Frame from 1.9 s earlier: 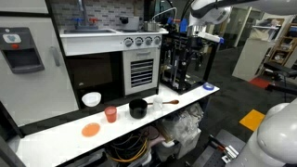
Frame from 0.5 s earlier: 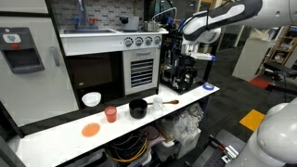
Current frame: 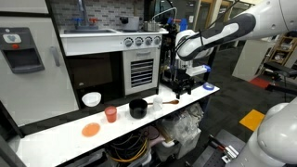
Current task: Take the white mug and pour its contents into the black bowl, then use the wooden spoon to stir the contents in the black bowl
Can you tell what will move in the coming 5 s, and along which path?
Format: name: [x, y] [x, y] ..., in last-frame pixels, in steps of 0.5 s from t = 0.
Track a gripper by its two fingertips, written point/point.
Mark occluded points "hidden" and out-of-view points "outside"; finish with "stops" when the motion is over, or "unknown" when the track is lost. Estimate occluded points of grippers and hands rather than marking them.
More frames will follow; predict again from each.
gripper: [188, 94]/[178, 98] [184, 100]/[174, 105] [178, 106]/[167, 110] [173, 105]/[162, 108] [170, 106]/[159, 109] [167, 107]/[157, 110] [167, 106]/[156, 109] [167, 107]/[156, 110] [167, 106]/[157, 109] [164, 108]/[160, 109] [162, 108]/[161, 109]

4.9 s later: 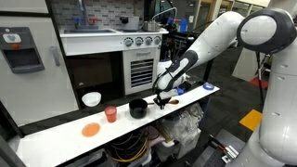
white mug: [158, 104] [159, 103] [159, 97] [159, 93] stops
gripper: [162, 108]/[161, 109] [163, 107]/[162, 108] [164, 101]/[163, 101] [165, 96]/[164, 97] [167, 98]/[166, 98] stops

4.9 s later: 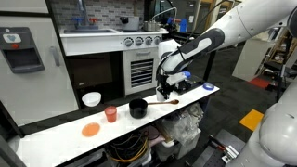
white mug: [161, 95] [161, 95] [161, 95] [161, 95] [161, 95] [161, 95] [161, 95] [161, 95] [160, 95] [157, 95] [153, 94]
gripper: [167, 98]/[166, 99] [167, 98]/[166, 99] [167, 98]/[166, 99] [167, 98]/[166, 99] [167, 98]/[166, 99] [167, 98]/[166, 99] [167, 98]/[166, 99] [167, 98]/[166, 98] [167, 98]/[166, 98] [164, 97]/[164, 98] [161, 95]/[160, 96]

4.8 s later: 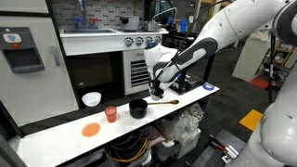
white mug: [155, 95] [151, 94] [147, 92] [145, 93] [144, 95] [143, 96] hidden hidden hidden hidden hidden
gripper: [162, 96]/[161, 97] [161, 93]/[160, 94] [158, 92]/[157, 93] [155, 93]/[154, 94] [153, 93]/[152, 94] [153, 92]/[152, 93] [152, 92]/[152, 93] [150, 92]/[150, 93] [152, 89]/[152, 91] stops

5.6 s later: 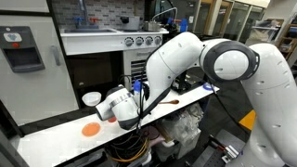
gripper: [151, 87]/[151, 88] [153, 86]/[153, 87] [155, 85]/[155, 86] [154, 86]/[155, 87] [153, 88]/[154, 89] [152, 87]/[153, 88] [152, 87]/[153, 88] [150, 87]/[151, 88] [148, 87]/[149, 88] [147, 88]/[148, 89] [145, 86]/[146, 87]

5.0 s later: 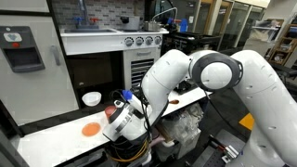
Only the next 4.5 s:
gripper: [145, 86]/[146, 87] [144, 84]/[145, 85] [144, 82]/[145, 83] [145, 82]/[146, 83] [145, 82]/[146, 82] [144, 82]/[146, 83] [144, 82]/[145, 83] [145, 80]/[146, 81] [151, 77]/[152, 78] [156, 76]/[157, 77]

